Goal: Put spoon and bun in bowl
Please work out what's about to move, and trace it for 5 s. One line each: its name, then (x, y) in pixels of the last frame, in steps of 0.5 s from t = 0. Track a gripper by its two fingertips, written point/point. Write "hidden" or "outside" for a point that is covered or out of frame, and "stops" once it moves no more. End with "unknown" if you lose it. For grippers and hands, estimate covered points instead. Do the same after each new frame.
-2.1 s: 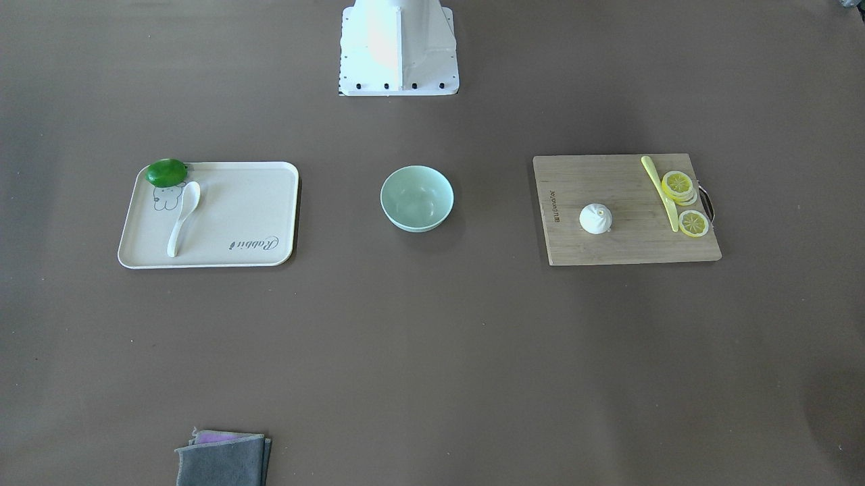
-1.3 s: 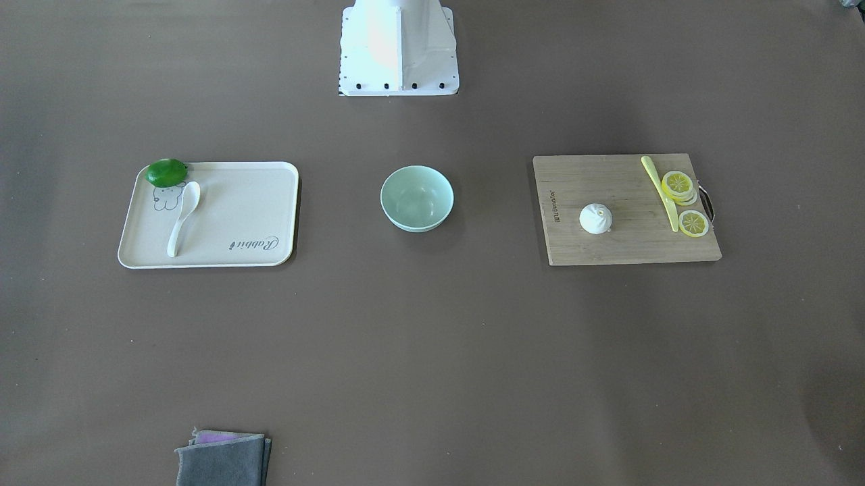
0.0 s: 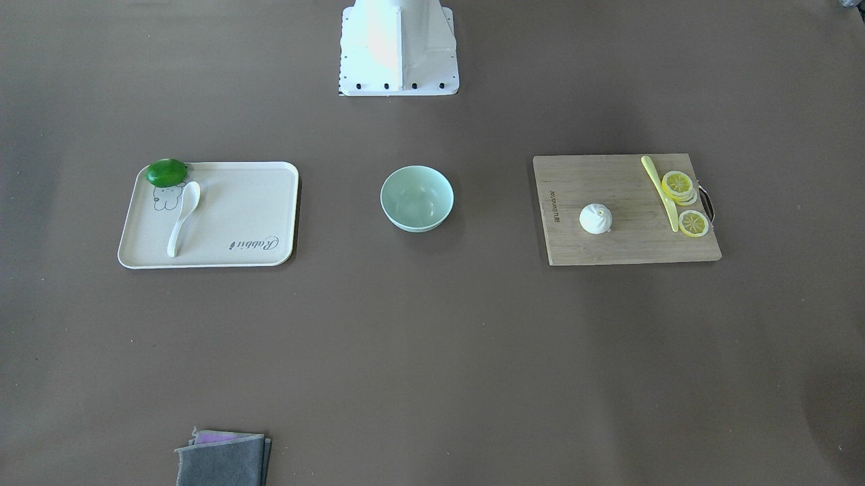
white ceramic spoon: (184, 216) (184, 216) (184, 216) (184, 216) (184, 216) (184, 216) (196, 215) (229, 213) (264, 212) (319, 210) (373, 209)
robot's left gripper: outside outside outside outside outside outside outside outside (863, 223)/(814, 217) (741, 242)/(696, 241) (670, 246)/(626, 248)
robot's right gripper: outside outside outside (144, 247)/(97, 253) (196, 236)/(157, 239) (197, 235)/(173, 236) (190, 234)/(172, 234) (189, 235)/(181, 235) (272, 228)/(264, 226) (354, 206)/(347, 203) (388, 211)/(373, 203)

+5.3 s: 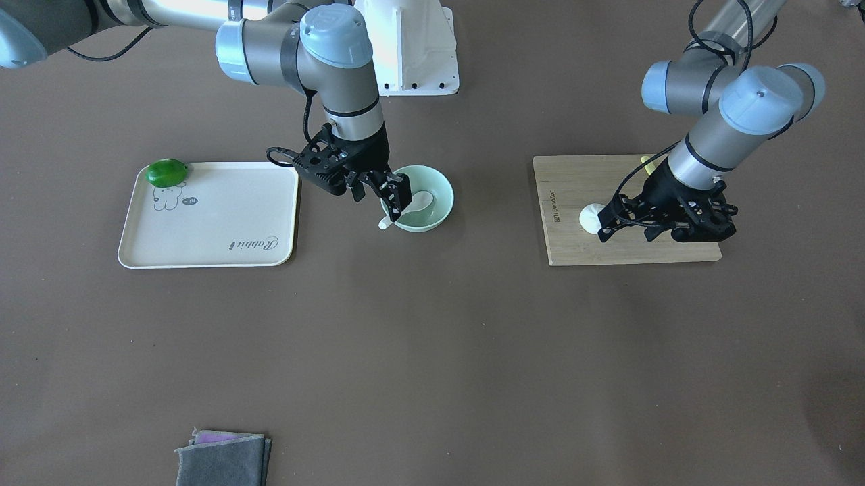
white steamed bun: (596, 219) (596, 219) (595, 219) (581, 216) (508, 204) (435, 192) (433, 196) stops
robot's left gripper: (645, 239)/(602, 239) (616, 222)/(576, 220) (616, 213)/(583, 211) (600, 215)/(587, 214) (548, 216)/(543, 216) (440, 187)/(435, 187) (450, 185)/(416, 181) (565, 223)/(518, 215) (741, 249)/(691, 235) outside/(849, 224) outside
robot's right gripper: (396, 218)/(363, 200) (377, 231)/(339, 209) (363, 238)/(325, 215) (355, 240)/(317, 216) (310, 230)/(271, 208) (246, 237)/(204, 215) (229, 238)/(187, 217) (196, 229)/(149, 213) (105, 209)/(49, 202) outside outside

